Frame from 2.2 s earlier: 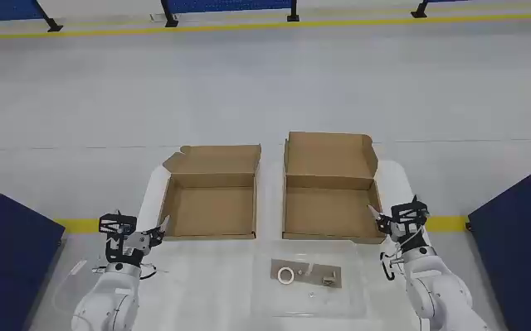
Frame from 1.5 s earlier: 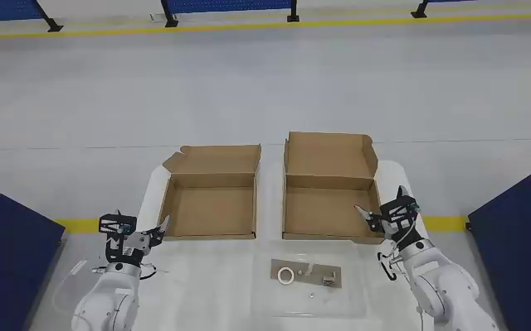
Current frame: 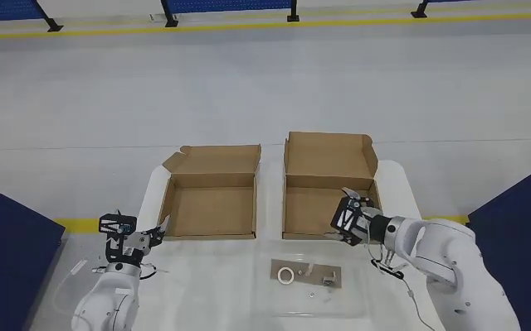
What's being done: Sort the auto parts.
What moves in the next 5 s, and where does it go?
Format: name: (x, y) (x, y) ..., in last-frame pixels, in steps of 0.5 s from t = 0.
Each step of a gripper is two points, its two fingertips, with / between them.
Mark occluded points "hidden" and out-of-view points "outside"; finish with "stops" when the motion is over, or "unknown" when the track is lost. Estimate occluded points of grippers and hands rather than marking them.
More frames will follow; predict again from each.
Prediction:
robot's right gripper: (324, 238)/(346, 189) (315, 263)/(322, 210) (314, 271)/(317, 218) (314, 281)/(316, 228) (315, 283)/(316, 230) (324, 299)/(322, 244) (325, 304)/(322, 249) (333, 312)/(329, 259) stops

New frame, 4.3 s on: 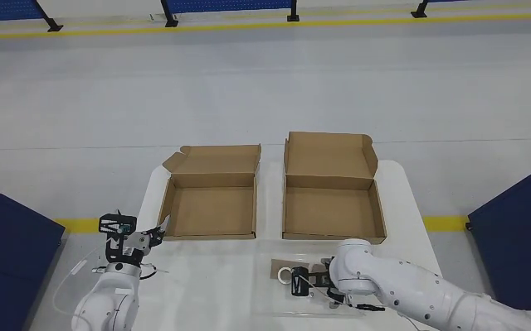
robot's right gripper: (332, 311)/(330, 259) (330, 312)/(328, 261) (329, 304)/(328, 269) (328, 296)/(328, 275) (329, 294)/(329, 275) (329, 286)/(328, 285) (327, 287)/(327, 286) (326, 291)/(325, 282) (326, 308)/(323, 264) (327, 294)/(325, 278) (327, 296)/(325, 278)

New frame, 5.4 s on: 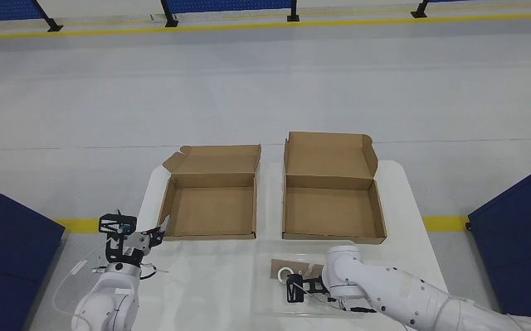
small metal pin bracket: hidden hidden hidden hidden hidden hidden hidden hidden (328, 274) (329, 264) (329, 253)
robot's right gripper: (326, 291)/(325, 283) (325, 290)/(325, 281) (326, 302)/(323, 267) (321, 292)/(319, 263) (317, 291)/(314, 268) (316, 283)/(315, 277) (316, 281)/(316, 275) (317, 280)/(317, 274) (323, 271)/(324, 266) (328, 272)/(328, 267) (332, 257)/(331, 252)

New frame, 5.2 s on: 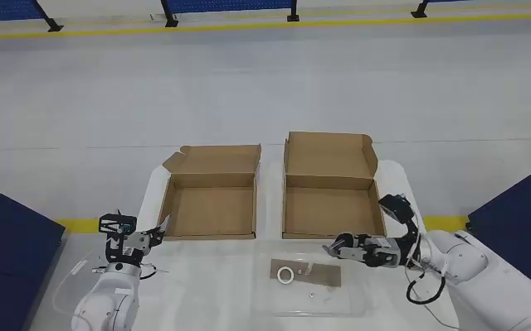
small metal pin bracket: (329, 250) (327, 246) (332, 235) (373, 209) (409, 186) (444, 183) (403, 212) (477, 203) (460, 210) (415, 209) (381, 214)
robot's right gripper: (336, 251)/(334, 247) (338, 246)/(334, 242) (351, 232)/(342, 229) (393, 210)/(378, 209) (419, 192)/(401, 192) (475, 177)/(455, 179) (406, 214)/(388, 214) (505, 200)/(483, 201) (476, 210)/(454, 209) (449, 206)/(428, 205) (383, 229)/(374, 227)

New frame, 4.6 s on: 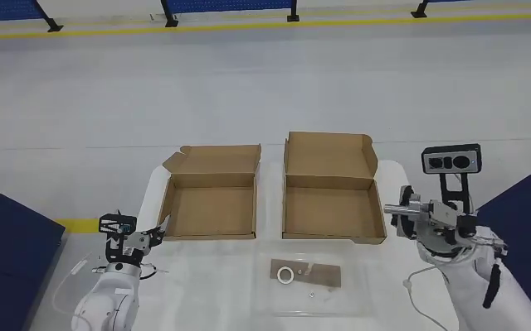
small metal pin bracket: (404, 209) (375, 216) (352, 222) (347, 221) (345, 216) (355, 209) hidden hidden hidden hidden hidden
robot's right gripper: (426, 208)/(408, 207) (384, 229)/(375, 228) (356, 221)/(354, 220) (350, 222)/(351, 221) (345, 214)/(350, 214) (353, 207)/(358, 207) (351, 201)/(356, 201) (349, 205)/(354, 205) (352, 212)/(357, 212) (349, 215)/(355, 215) (346, 213)/(358, 212)

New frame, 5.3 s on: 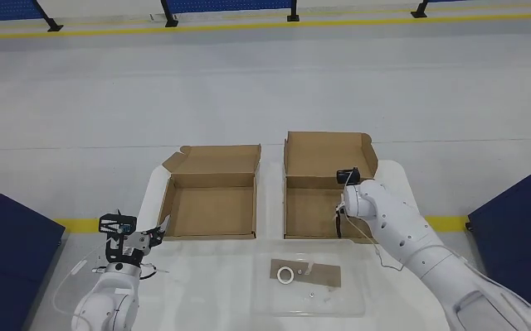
robot's right gripper: (343, 212)/(361, 211) (329, 204)/(371, 202) (314, 206)/(354, 194) (306, 205)/(344, 186) (304, 228)/(332, 190) (303, 261)/(320, 212) (301, 286)/(311, 232) (310, 302)/(316, 248) (308, 312)/(311, 258) (306, 311)/(310, 259) (302, 303)/(308, 253)

